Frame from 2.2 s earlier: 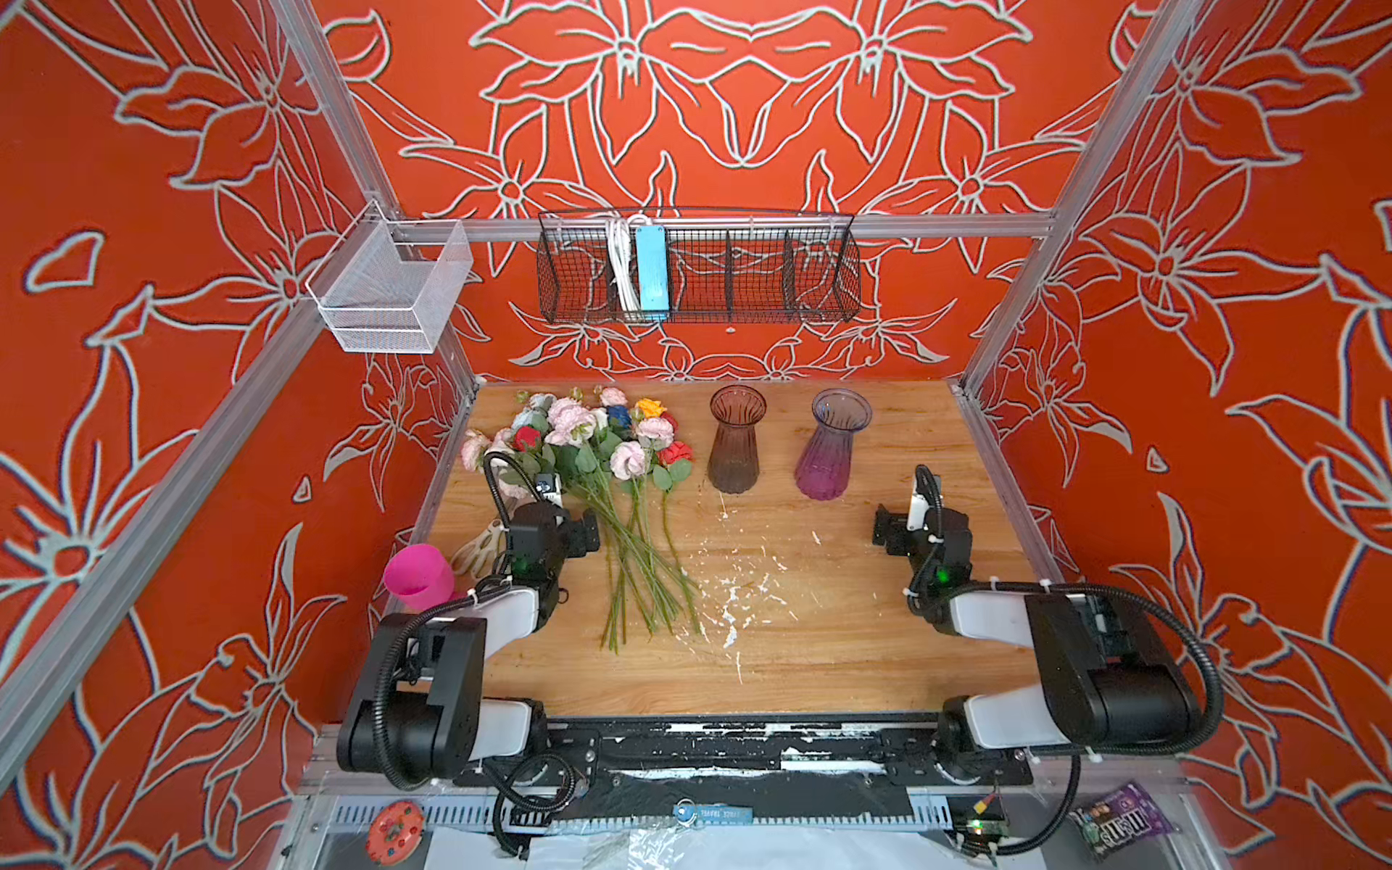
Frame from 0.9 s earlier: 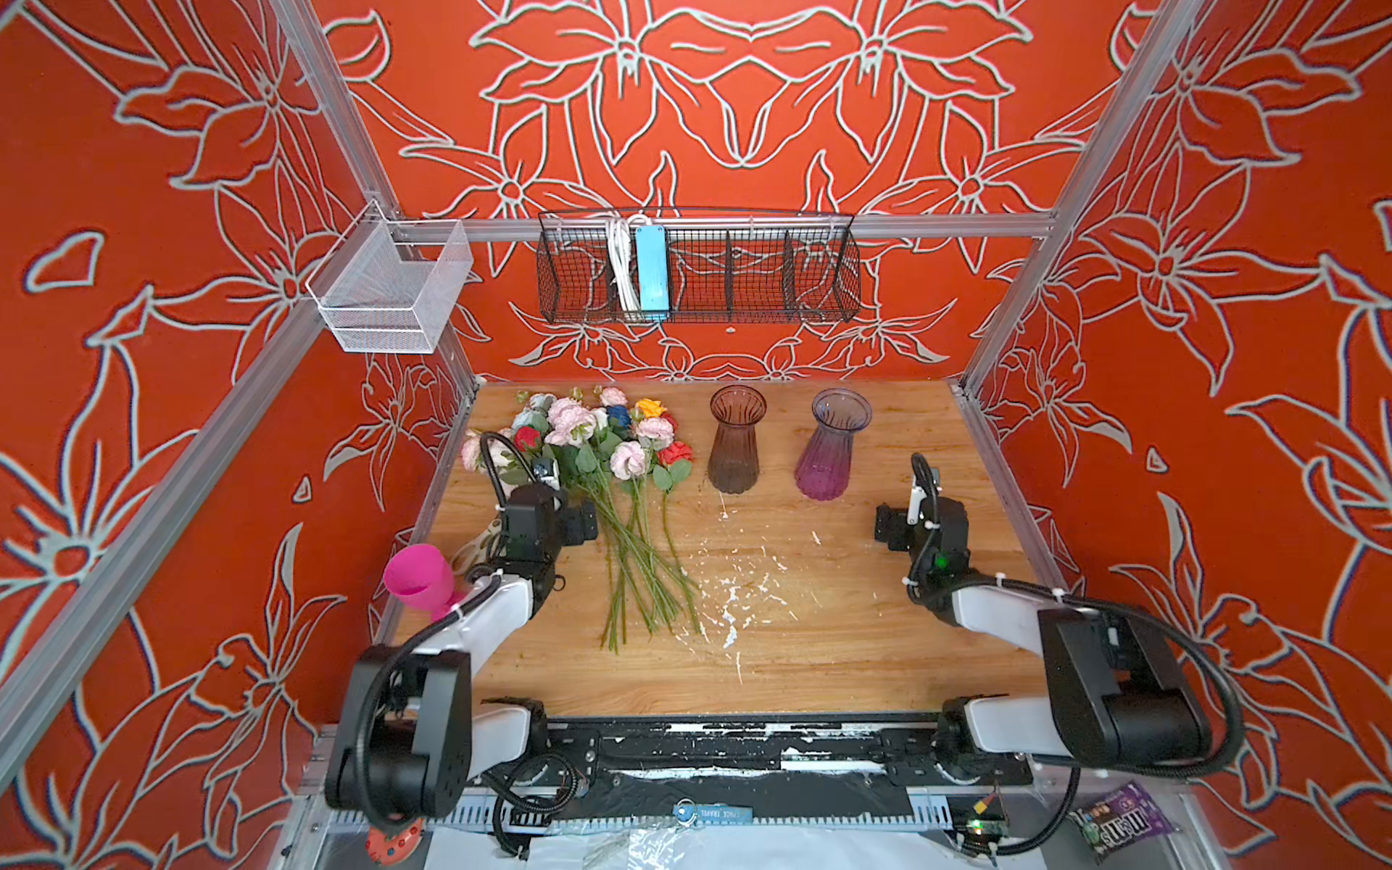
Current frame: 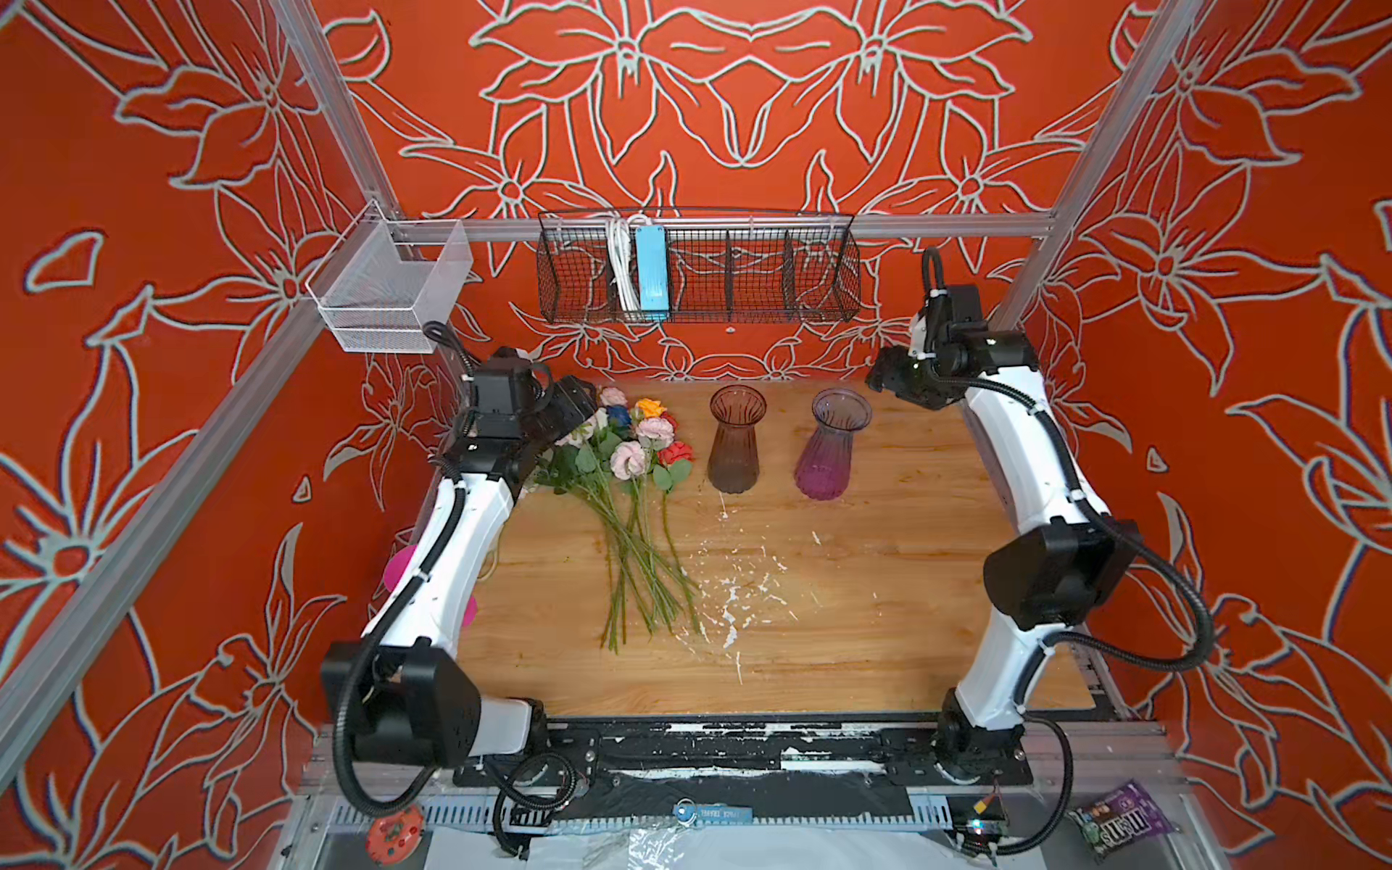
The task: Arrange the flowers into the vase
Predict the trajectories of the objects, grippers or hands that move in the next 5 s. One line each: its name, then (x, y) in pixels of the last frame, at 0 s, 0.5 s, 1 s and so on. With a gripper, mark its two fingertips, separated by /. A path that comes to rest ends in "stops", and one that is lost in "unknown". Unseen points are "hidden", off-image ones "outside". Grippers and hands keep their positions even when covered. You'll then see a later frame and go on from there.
purple glass vase: (831, 446) (831, 446) (830, 446) (822, 458) (806, 489) (792, 511) stops
short pink peony stem: (639, 481) (639, 481) (639, 481) (639, 481) (639, 481) (639, 481) (639, 481) (639, 481) (639, 481) (639, 464) (631, 425)
left gripper: (585, 385)/(596, 407) (598, 413)/(605, 435) (601, 415)/(607, 437) (602, 416)/(609, 438) (603, 418)/(610, 440) (614, 422)/(621, 444) (633, 431)/(638, 454) (644, 477)/(663, 486) (639, 507)/(664, 503) (643, 500)/(655, 499) (642, 476)/(650, 478)
right gripper: (879, 357)/(868, 383) (869, 382)/(863, 410) (861, 396)/(858, 418) (850, 417)/(848, 428) (834, 447)/(832, 458) (818, 466)/(815, 478) (827, 458)/(844, 479) (840, 478)/(862, 515) (844, 486)/(867, 524) stops

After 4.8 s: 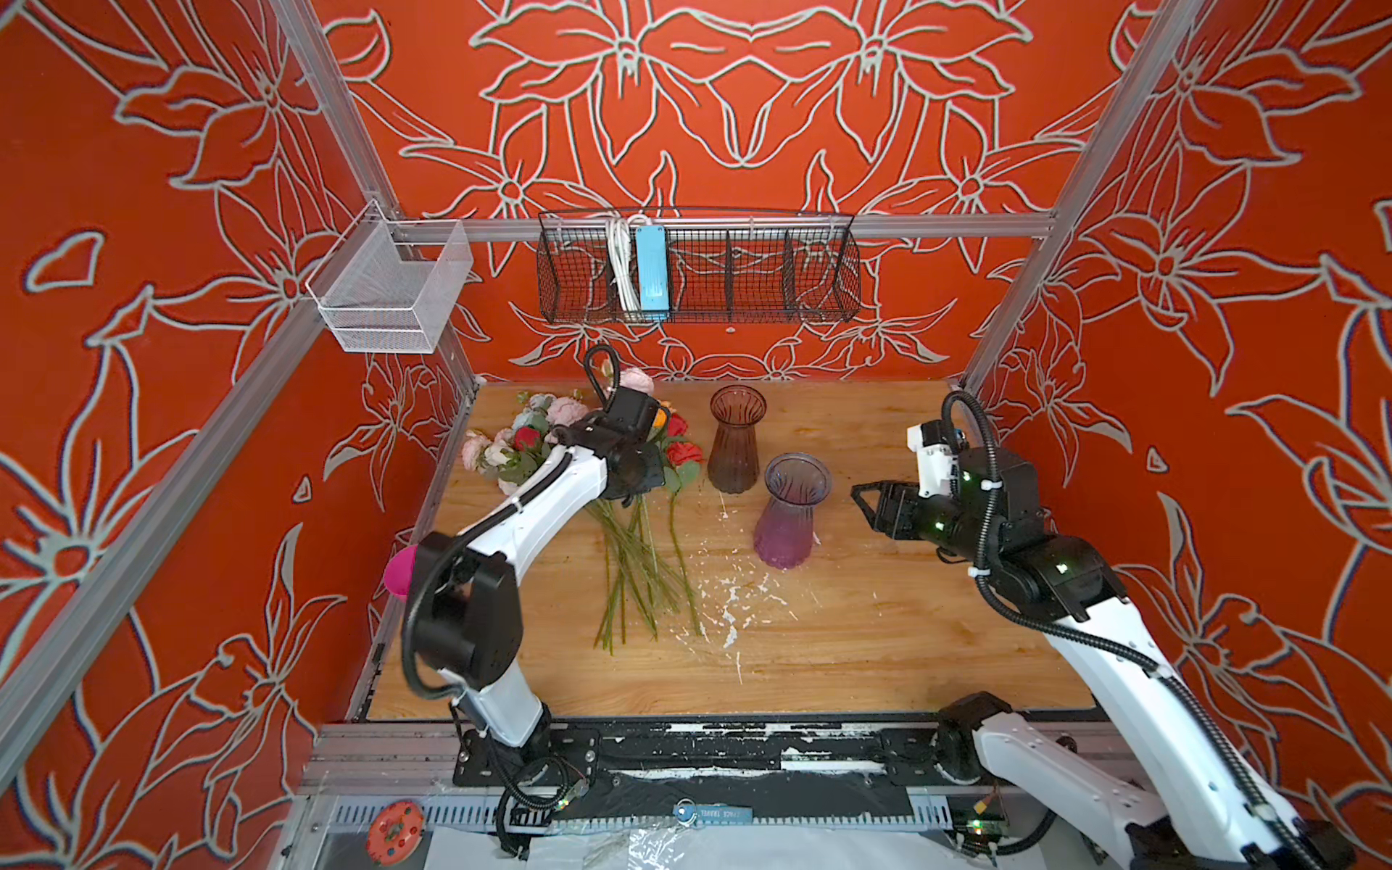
short pink peony stem: (637, 442) (625, 405) (646, 359) (787, 320) (866, 311) (842, 371) (836, 415) (839, 431) stops
left gripper: (642, 483)/(650, 483) (643, 468)/(650, 472) (672, 433)/(679, 439) (785, 400)/(794, 407) (840, 402)/(846, 409) (823, 440)/(832, 445) (791, 450)/(811, 458) (710, 453)/(738, 460) (571, 510)/(597, 524) (563, 528)/(589, 520) (562, 538)/(588, 523)
right gripper: (853, 487)/(874, 526) (854, 480)/(876, 519) (868, 502)/(885, 546) (868, 500)/(881, 544) (874, 496)/(885, 539) (867, 498)/(878, 539) (861, 497)/(874, 538) (859, 500)/(874, 542) (870, 509)/(883, 553) stops

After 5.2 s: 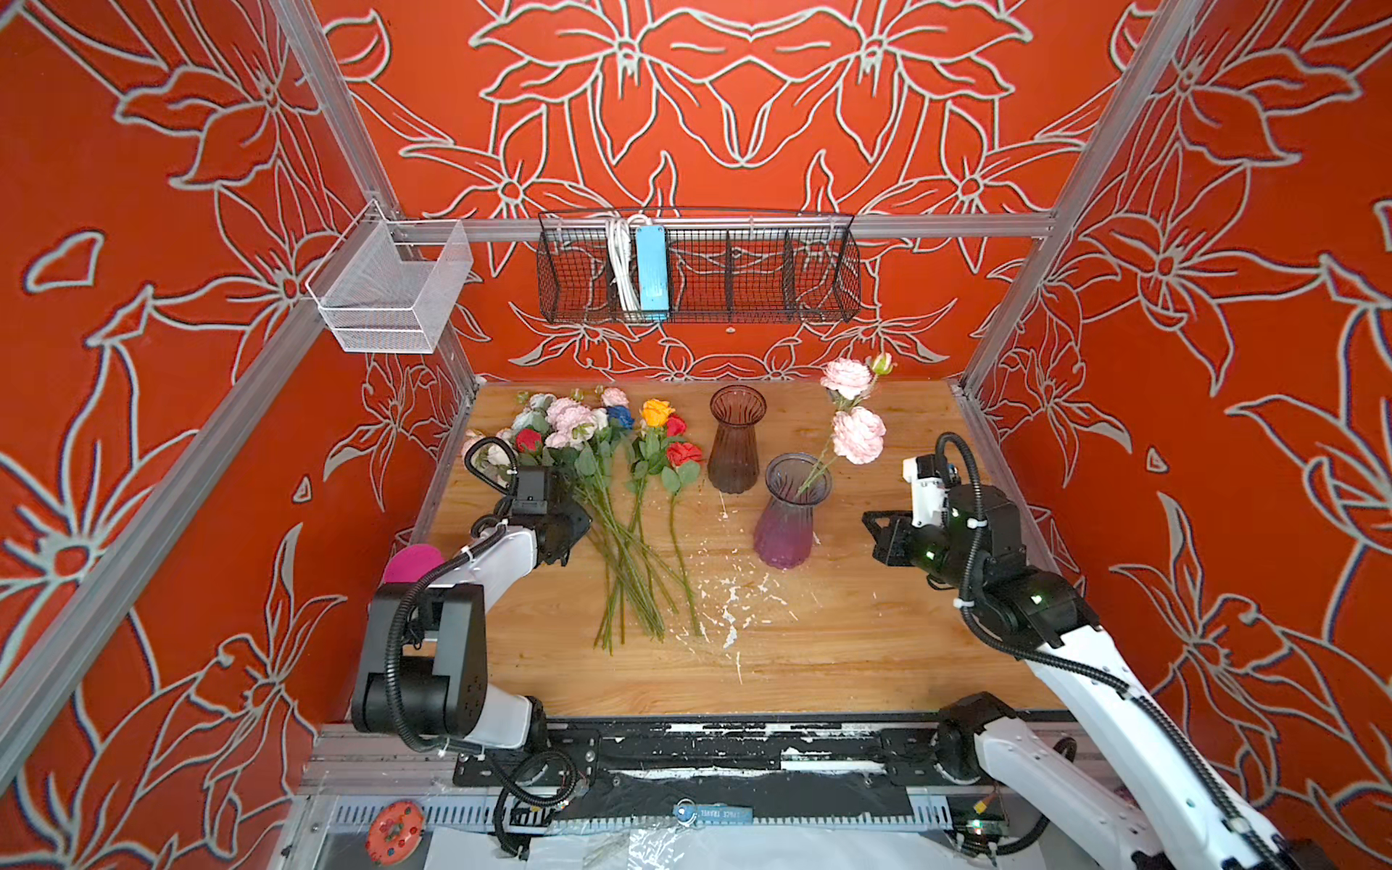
white rose: (539, 492) (539, 489) (530, 463) (560, 396) (661, 317) (751, 255) (808, 234) (828, 334) (848, 391) (857, 398) (857, 398)
left gripper: (561, 542)/(587, 524) (568, 527)/(579, 521) (561, 504)/(571, 500) (592, 460)/(599, 462) (679, 405)/(686, 409) (757, 352)/(766, 357) (809, 324)/(818, 328) (819, 402)/(828, 406) (799, 435)/(818, 439) (699, 459)/(727, 466) (614, 500)/(642, 504)
right gripper: (863, 515)/(874, 557) (861, 515)/(872, 557) (861, 515)/(874, 556) (865, 517)/(885, 560) (855, 521)/(886, 568) (852, 520)/(886, 569) (866, 516)/(894, 569) (863, 522)/(889, 574) stops

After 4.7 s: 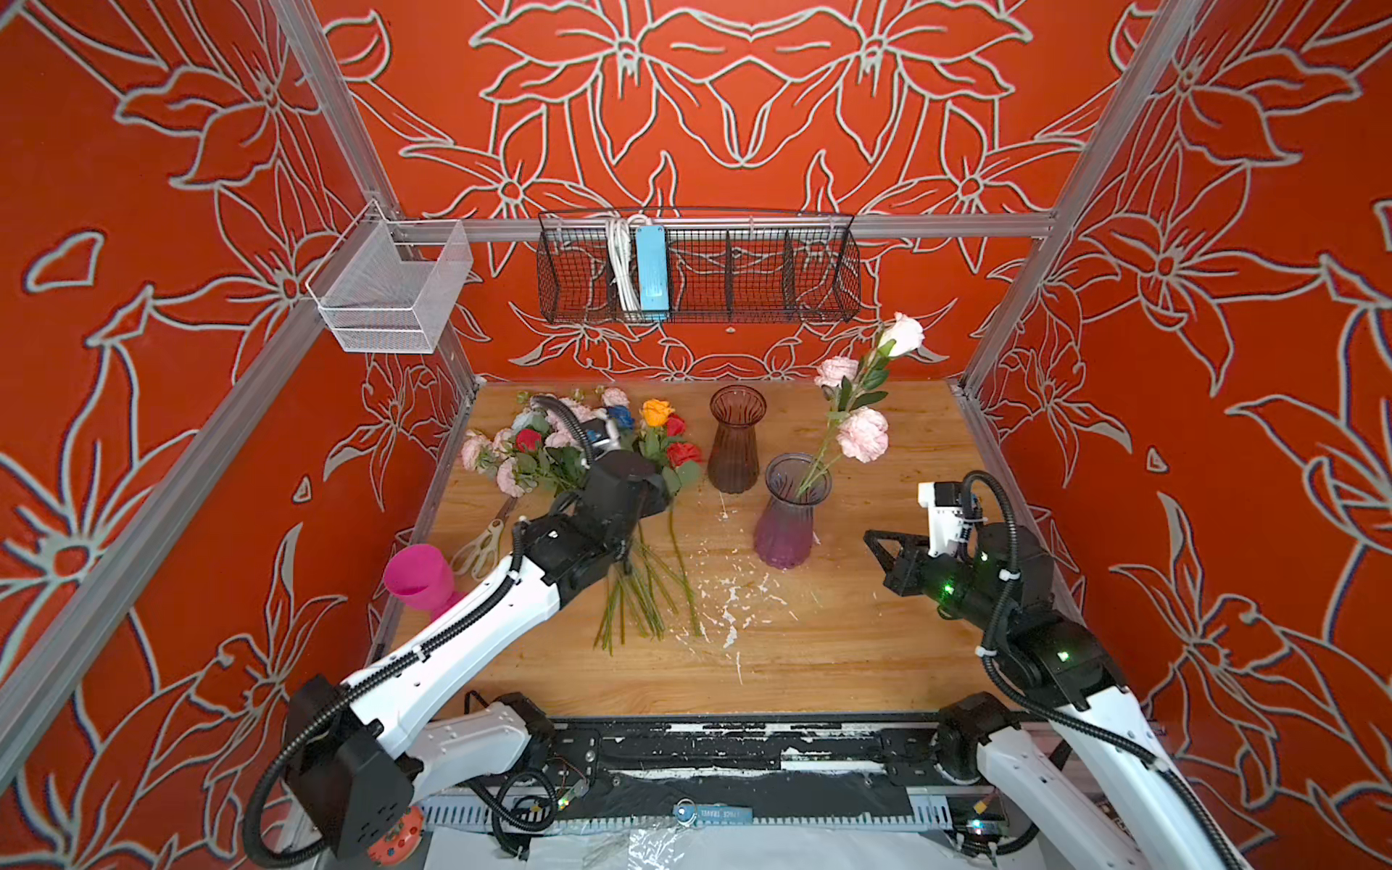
long pale pink peony stem: (596, 470) (596, 470) (596, 470) (598, 468) (608, 456) (619, 435) (658, 372) (728, 274) (777, 233) (782, 302) (787, 318)
left gripper: (639, 478)/(668, 487) (602, 509)/(631, 511) (602, 510)/(633, 507) (606, 510)/(631, 505) (620, 494)/(630, 493) (634, 477)/(643, 478) (673, 456)/(682, 458) (744, 385)/(753, 387) (791, 352)/(800, 355) (788, 395)/(799, 397) (794, 407)/(805, 409)
right gripper: (866, 533)/(890, 583) (857, 538)/(878, 581) (854, 540)/(872, 581) (856, 540)/(871, 581) (861, 537)/(877, 582) (850, 536)/(869, 577) (839, 545)/(863, 585) (853, 536)/(874, 581) stops

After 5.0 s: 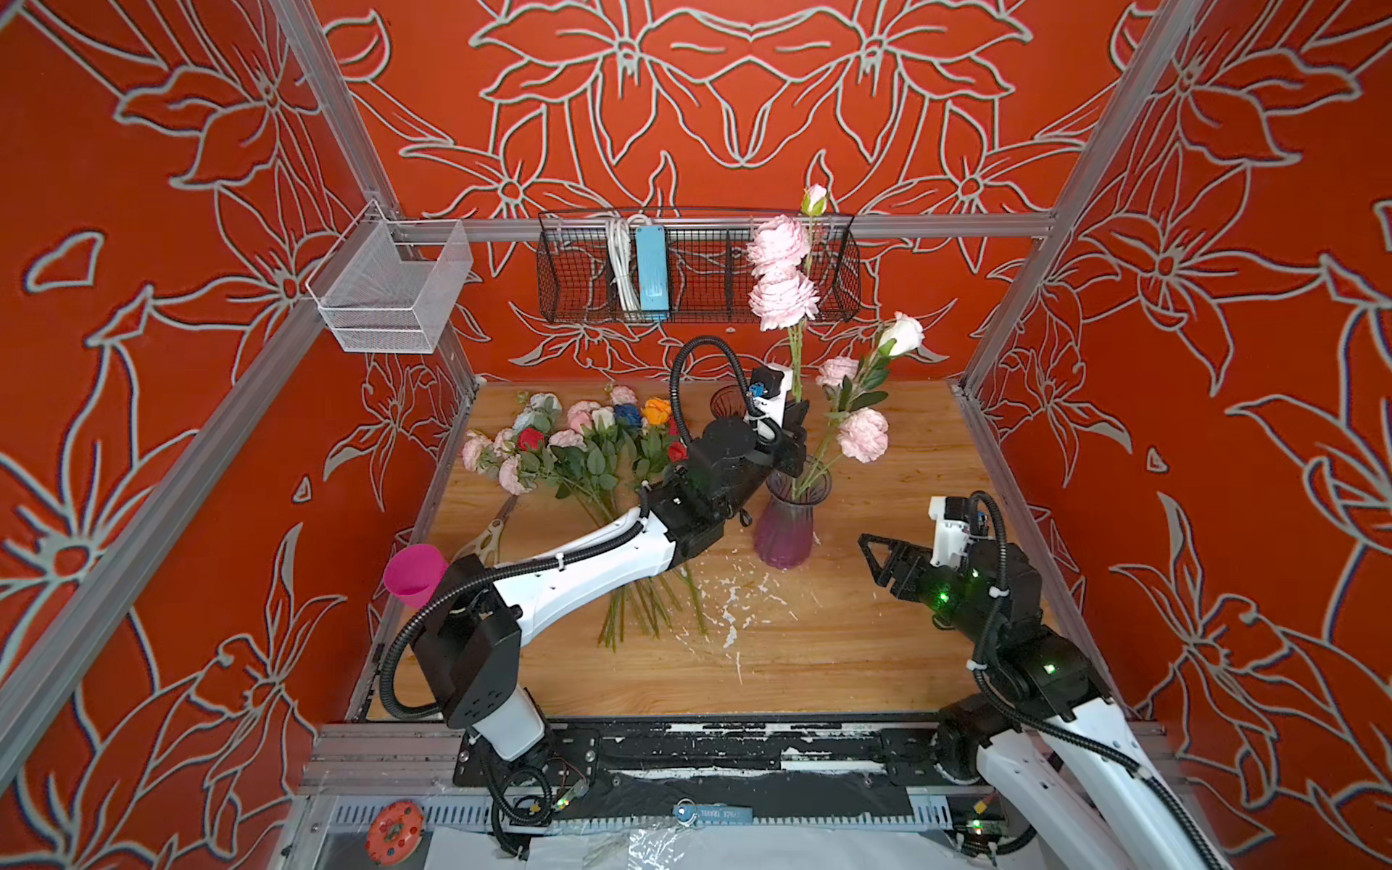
long pale pink peony stem: (787, 318) (806, 387) (807, 375) (778, 372) stops
large orange-red rose: (681, 505) (681, 505) (681, 505) (681, 505) (681, 505) (681, 505) (681, 505) (679, 505) (679, 493) (664, 473) (695, 405)
left gripper: (794, 407)/(805, 409) (806, 452)/(815, 456) (799, 461)/(816, 467) (766, 451)/(793, 459) (708, 471)/(736, 470) (667, 492)/(696, 486) (666, 514)/(696, 508) (668, 524)/(686, 521) (670, 508)/(681, 508) (656, 501)/(665, 502) (690, 443)/(699, 447)
right gripper: (859, 537)/(879, 583) (861, 539)/(881, 585) (861, 539)/(881, 585) (857, 539)/(879, 585) (851, 539)/(871, 580) (846, 539)/(865, 576) (844, 538)/(864, 575) (844, 537)/(863, 574) (847, 537)/(867, 576) (834, 550)/(865, 592) (833, 551)/(863, 595)

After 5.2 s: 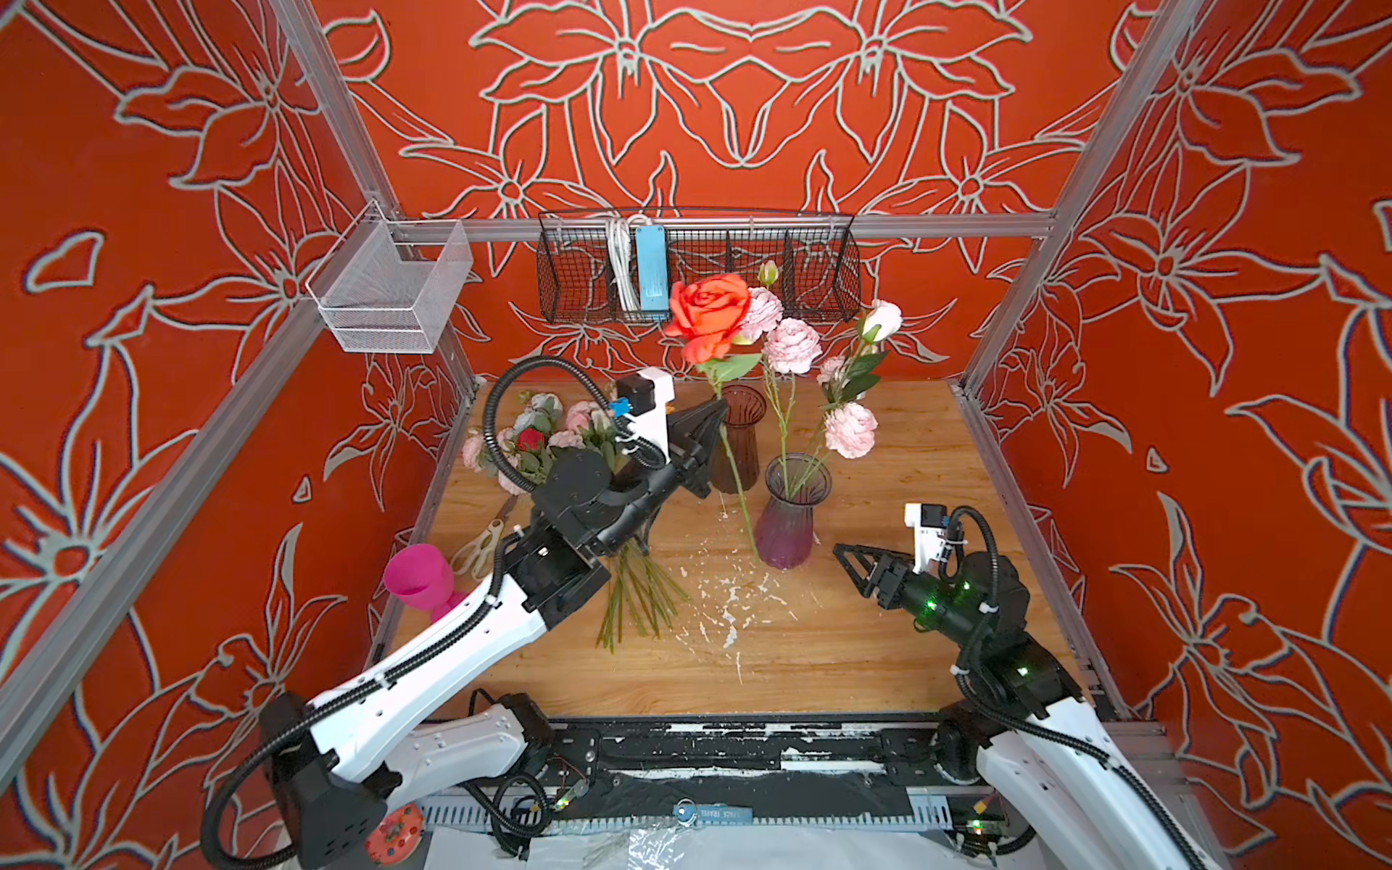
large orange-red rose: (718, 365) (822, 324) (824, 363) (807, 435) stops
small red rosebud: (570, 492) (570, 492) (570, 492) (570, 492) (570, 492) (570, 492) (570, 492) (570, 492) (589, 467) (621, 421) (646, 383)
left gripper: (716, 407)/(724, 411) (800, 344)/(809, 348) (805, 381)/(813, 385) (794, 433)/(803, 439) (727, 455)/(755, 464) (633, 489)/(659, 497) (581, 527)/(608, 524) (581, 537)/(611, 522) (603, 514)/(618, 506) (633, 484)/(642, 484) (657, 465)/(666, 468)

